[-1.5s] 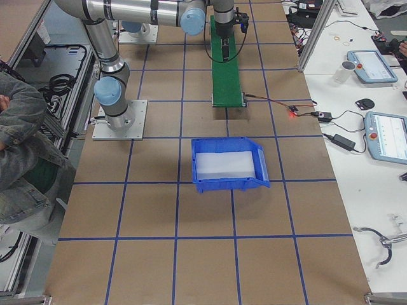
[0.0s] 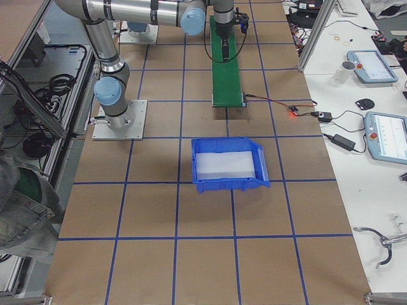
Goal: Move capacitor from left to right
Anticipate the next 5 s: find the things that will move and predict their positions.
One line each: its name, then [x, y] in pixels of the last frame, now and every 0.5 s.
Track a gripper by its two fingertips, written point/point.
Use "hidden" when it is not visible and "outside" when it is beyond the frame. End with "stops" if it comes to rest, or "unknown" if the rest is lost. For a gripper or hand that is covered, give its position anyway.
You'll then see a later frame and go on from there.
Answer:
robot's left gripper: outside outside outside outside outside outside outside outside outside/[210, 0] outside outside

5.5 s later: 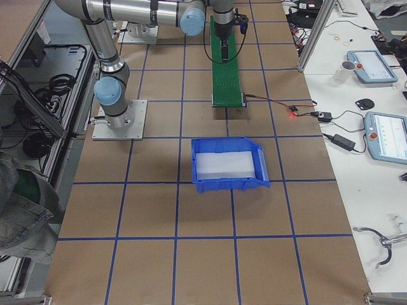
robot's left gripper: outside outside outside outside/[226, 2] [224, 10]/[224, 12] [223, 15]/[223, 17] [223, 18]/[224, 21] [225, 20]/[226, 23] [224, 22]/[225, 24] [222, 23]/[222, 26] [222, 23]/[222, 26]

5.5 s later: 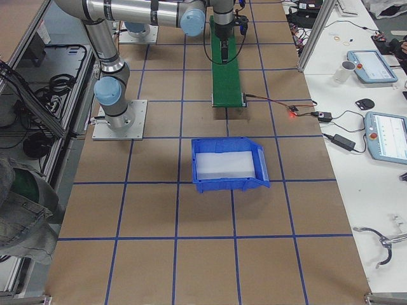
robot's left gripper: [221, 23]/[222, 26] [222, 13]/[223, 20] [227, 1]/[229, 10] outside/[230, 1] outside/[225, 0] stops
robot's right gripper: [224, 52]/[225, 64] [224, 52]/[225, 64] [224, 51]/[225, 64] [222, 51]/[223, 65] [224, 56]/[225, 70] [231, 60]/[233, 74] [232, 63]/[235, 78] [233, 66]/[235, 80] [233, 66]/[236, 81] stops

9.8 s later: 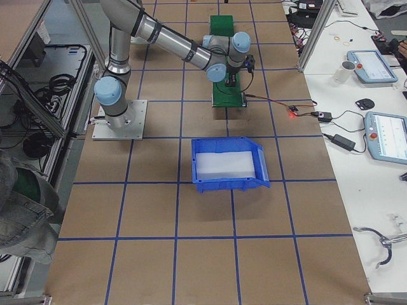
small dark cylindrical capacitor: [230, 84] [229, 83] [231, 80] [234, 77] [233, 94] [231, 112] [229, 132] [227, 147] [227, 153] [227, 159] [229, 162]
robot's right gripper: [229, 73]/[230, 86] [229, 79]/[229, 85] [231, 77]/[232, 82] [235, 75]/[236, 80] [234, 92]/[235, 97] [229, 116]/[230, 121] [227, 133]/[229, 139] [228, 147]/[230, 153] [227, 152]/[229, 158] [226, 158]/[228, 164] [224, 162]/[226, 168]

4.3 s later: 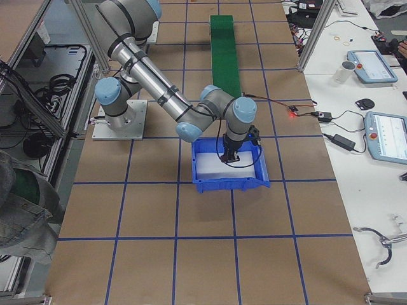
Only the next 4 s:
small dark cylindrical capacitor: [226, 158] [228, 161] [230, 164] stops
robot's right gripper: [226, 157]/[228, 163] [225, 160]/[227, 166] [229, 161]/[231, 168] [233, 152]/[238, 169] [235, 142]/[240, 160] [230, 108]/[232, 125] [231, 74]/[234, 89] [228, 56]/[230, 69] [225, 47]/[227, 60]

